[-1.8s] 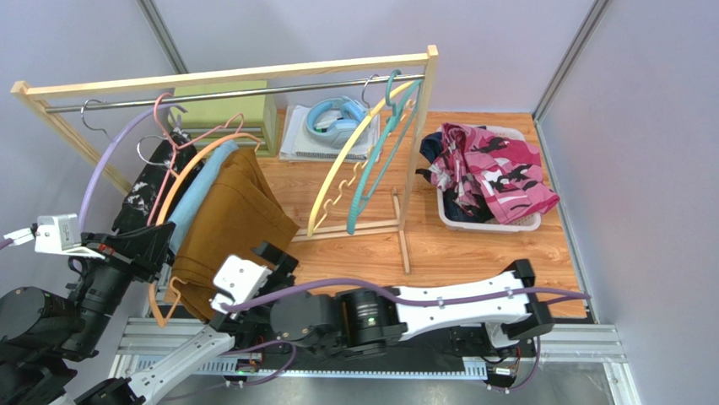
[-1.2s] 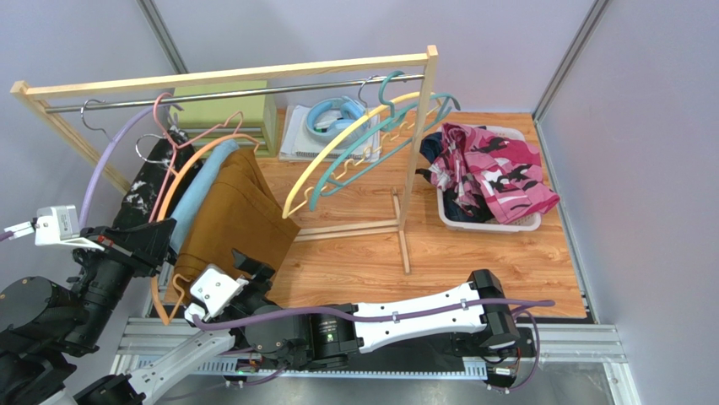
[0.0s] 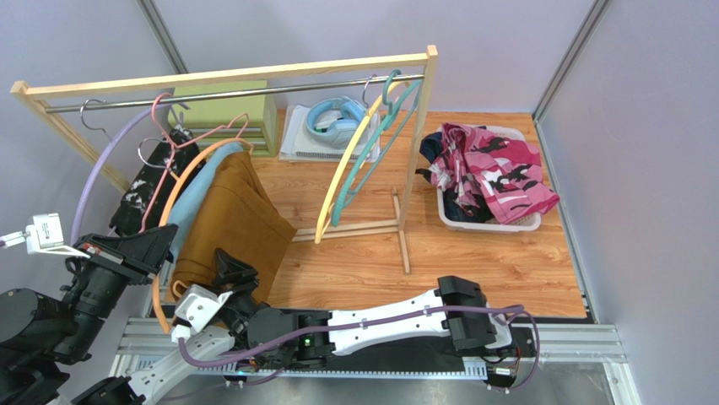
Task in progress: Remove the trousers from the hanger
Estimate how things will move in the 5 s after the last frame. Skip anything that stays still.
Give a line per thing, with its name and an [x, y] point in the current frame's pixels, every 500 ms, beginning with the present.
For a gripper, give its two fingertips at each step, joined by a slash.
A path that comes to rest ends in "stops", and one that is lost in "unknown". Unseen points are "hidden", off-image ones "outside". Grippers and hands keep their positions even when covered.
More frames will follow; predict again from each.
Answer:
brown trousers: [229, 234] [237, 230] [246, 231] [253, 224] [262, 211] [275, 188] [276, 178] [267, 174] [262, 168] [293, 192] [361, 244]
orange hanger: [188, 222] [194, 215] [211, 210] [222, 203] [235, 193] [255, 178] [260, 169] [252, 165] [248, 160] [280, 191] [348, 258]
yellow hanger: [354, 157] [365, 156] [369, 159] [376, 157] [382, 154] [384, 149] [383, 138] [364, 120] [348, 107] [351, 138] [374, 252]
teal hanger: [375, 146] [380, 150] [389, 153] [396, 153] [401, 152] [403, 150] [408, 146] [407, 139] [400, 140] [397, 145] [396, 145]
pink wire hanger: [185, 168] [189, 171] [192, 171] [194, 172] stops
light blue garment: [199, 212] [207, 209] [216, 206] [221, 206] [225, 206] [226, 203] [224, 202] [224, 202] hidden hidden [234, 203]
robot's left gripper: [174, 222]/[177, 221] [180, 218]/[182, 217] [203, 208]/[205, 207] [223, 199]/[225, 198] [218, 192]/[220, 191] [222, 192]/[225, 191] [228, 195]/[231, 194] [230, 195]/[232, 195] [235, 195]/[237, 194] [244, 201]/[246, 201] [224, 216]/[224, 216]
robot's right gripper: [204, 267]/[220, 250] [218, 245]/[219, 245] [228, 236]/[228, 236] [239, 216]/[240, 216] [241, 196]/[241, 196] [247, 159]/[247, 159] [240, 144]/[240, 144] [223, 142]/[224, 141] [200, 147]/[200, 146] [234, 165]/[234, 165] [379, 171]/[379, 171]

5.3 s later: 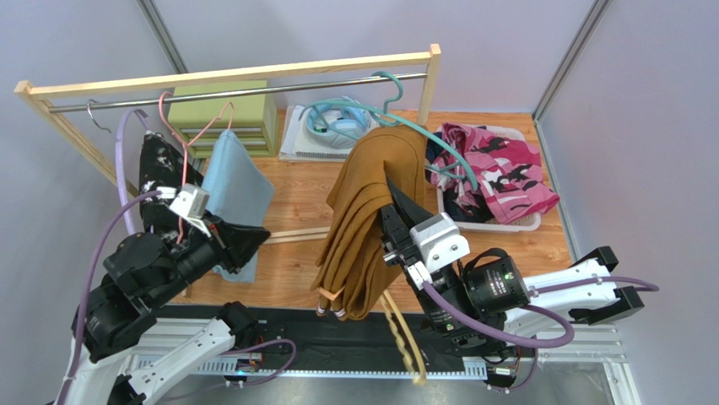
brown trousers: [373, 219] [392, 222] [393, 224] [382, 216] [371, 202] [373, 186] [386, 194] [401, 148] [507, 102] [590, 78] [581, 121]
orange hanger: [354, 233] [369, 288] [374, 308] [363, 297] [347, 283] [362, 294] [331, 322] stops
yellow hanger: [393, 314] [385, 348] [382, 361] stops
teal hanger: [399, 137] [403, 137] [399, 136] [399, 135] [404, 137] [410, 144] [412, 145] [414, 143] [419, 141] stops
robot's left gripper: [267, 227]/[272, 230] [296, 274]/[301, 279] [311, 287]/[308, 286] [329, 299]/[330, 294] [337, 288]/[337, 285] [330, 263]/[340, 257] [312, 261]/[314, 263] [302, 264]/[311, 265] [302, 268]/[312, 268] [307, 273]/[317, 272] [306, 278]/[315, 278]
robot's right gripper: [375, 176]/[375, 176] [404, 172]/[404, 172] [403, 184]/[403, 183] [367, 176]/[367, 176] [376, 152]/[376, 152] [399, 126]/[399, 126] [365, 140]/[365, 140] [373, 99]/[373, 99] outside outside [611, 85]/[611, 85]

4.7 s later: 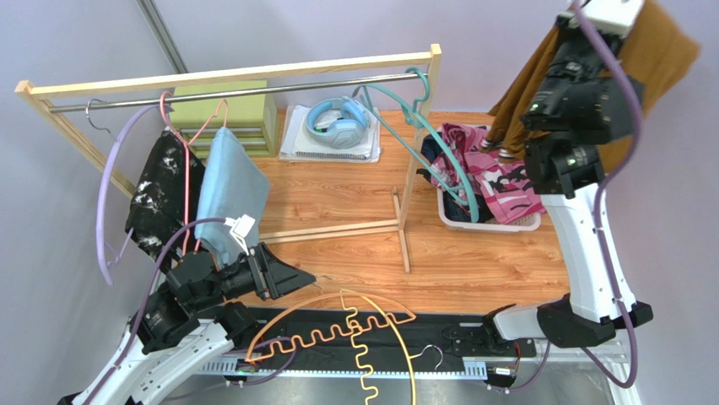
brown trousers: [601, 73] [575, 149] [568, 185] [495, 167] stops
orange hanger: [331, 322] [331, 322] [331, 322] [331, 322] [331, 322] [331, 322] [331, 322] [331, 322] [331, 320] [330, 309] [333, 295]
teal hanger: [426, 145] [418, 147] [418, 151] [414, 150] [410, 151] [405, 150] [401, 148] stops
robot's left gripper: [307, 275]/[316, 275] [307, 279]/[317, 279] [299, 274]/[310, 277] [297, 274]/[313, 278] [291, 273]/[310, 281] [287, 277]/[309, 282] [286, 285]/[308, 286] [283, 283]/[303, 284] [276, 285]/[294, 290] [276, 290]/[292, 297] [279, 297]/[293, 311]
robot's right gripper: outside [636, 118]/[636, 118] [554, 117]/[554, 117] [465, 124]/[472, 124] [484, 150]/[514, 164] [431, 270]/[453, 276] [357, 302]/[378, 308] [313, 289]/[328, 304] [311, 295]/[323, 308] [303, 285]/[303, 285] [328, 282]/[328, 282]

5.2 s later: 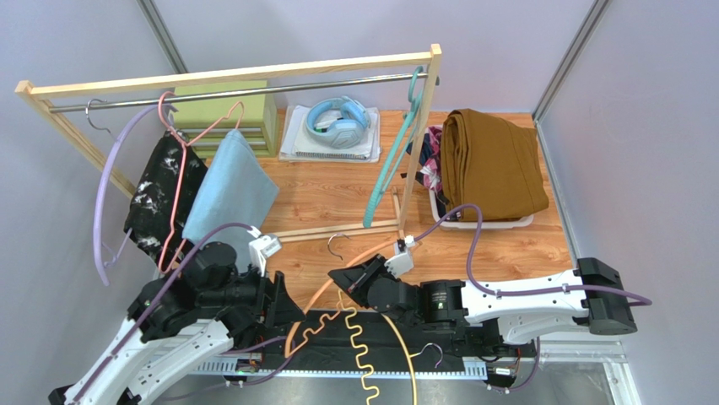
orange hanger: [338, 286] [334, 284] [292, 254] [277, 201] [317, 146] [353, 137] [372, 139] [364, 152] stops
teal hanger: [398, 147] [401, 149] [404, 150] [409, 151] [411, 151] [413, 151] [412, 150] [404, 150] [396, 146] [393, 139] [401, 147]
robot's left gripper: [292, 302]/[307, 315] [304, 307]/[310, 313] [273, 289]/[273, 289] [256, 251]/[256, 251] [305, 197]/[306, 197] [344, 183]/[344, 183] [383, 182]/[383, 182] [347, 193]/[363, 203] [278, 237]/[289, 250] [259, 278]/[268, 290] [284, 300]/[293, 309]
robot's right gripper: [333, 274]/[333, 274] [328, 270]/[328, 270] [328, 260]/[341, 277] [362, 295]/[383, 298] [378, 305]/[399, 307] [380, 305]/[400, 306] [388, 305]/[410, 305] [395, 323]/[413, 321] [388, 325]/[395, 323] [379, 337]/[395, 330] [388, 342]/[392, 340]

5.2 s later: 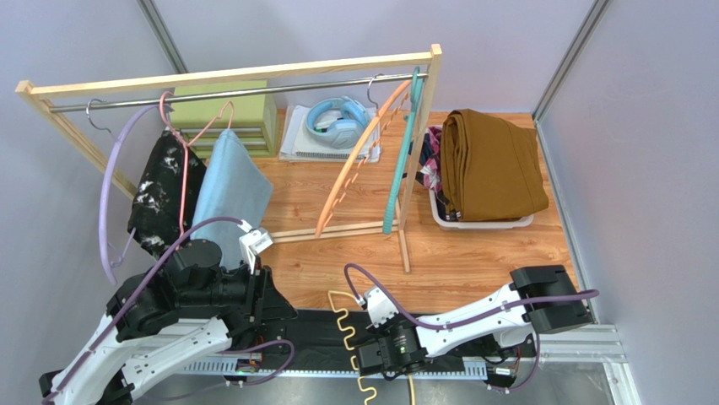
orange hanger: [361, 153] [363, 158] [371, 156] [377, 154] [385, 151] [385, 148] [381, 146] [379, 145] [377, 154] [376, 155] [368, 156]
yellow hanger: [377, 362] [369, 370] [358, 366] [350, 359] [323, 323] [273, 251] [243, 194] [258, 169] [244, 171] [239, 170] [245, 165]
teal hanger: [404, 150] [406, 151] [409, 151] [411, 151] [415, 151] [420, 148] [423, 143] [427, 137] [422, 144] [411, 149] [398, 147]
robot's left gripper: [291, 303]/[300, 312] [308, 298]/[316, 310] [317, 322]/[322, 332] [318, 329]/[319, 337] [302, 313]/[303, 313] [252, 267]/[253, 268] [218, 221]/[219, 222] [230, 205]/[232, 206] [215, 212]/[217, 213] [210, 210]/[212, 211] [213, 218]/[215, 220]
robot's right gripper: [394, 336]/[394, 336] [382, 341]/[382, 341] [366, 337]/[366, 337] [364, 330]/[364, 330] [363, 324]/[376, 308] [377, 311]/[403, 293] [394, 292]/[418, 273] [388, 296]/[413, 276] stops

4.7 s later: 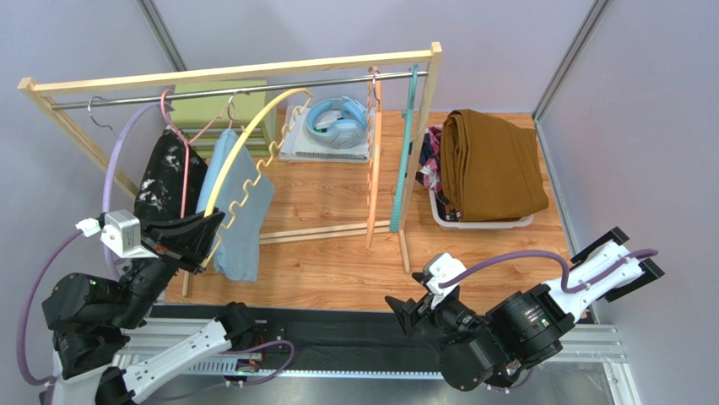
orange hanger: [374, 154] [364, 158] [356, 152] [355, 148] [365, 151] [373, 154] [381, 157] [389, 155] [394, 151] stops
yellow hanger: [245, 168] [245, 163] [258, 156] [299, 154] [337, 154] [363, 153] [372, 156] [384, 156] [391, 155] stops
teal hanger: [406, 149] [393, 146] [394, 145] [394, 143] [395, 141] [397, 143] [404, 150] [412, 150] [418, 149] [424, 146] [429, 144]
pink wire hanger: [198, 173] [198, 173] [197, 175] [200, 173] [199, 174] [198, 175] [197, 175] [197, 174] [199, 176] [208, 174] [219, 171]
light blue garment: [236, 203] [234, 202] [234, 204] [238, 201] [237, 202] [237, 202] [235, 203] [236, 204] [236, 203] [244, 194] [254, 204]
robot's left gripper: [221, 208]/[223, 209] [205, 219]/[206, 220] [237, 197]/[238, 198] [274, 189]/[276, 190] [333, 183]/[334, 184] [322, 186]/[337, 198] [237, 195]/[257, 211] [177, 187]/[217, 196] [181, 182]/[222, 188] [216, 179]/[223, 180] [223, 176]/[223, 176]
robot's right gripper: [386, 298]/[411, 278] [387, 297]/[411, 277] [386, 299]/[410, 278] [386, 299]/[411, 278] [388, 296]/[412, 277] [384, 300]/[408, 280] [371, 306]/[395, 285] [334, 335]/[357, 309] [326, 347]/[348, 319] stops

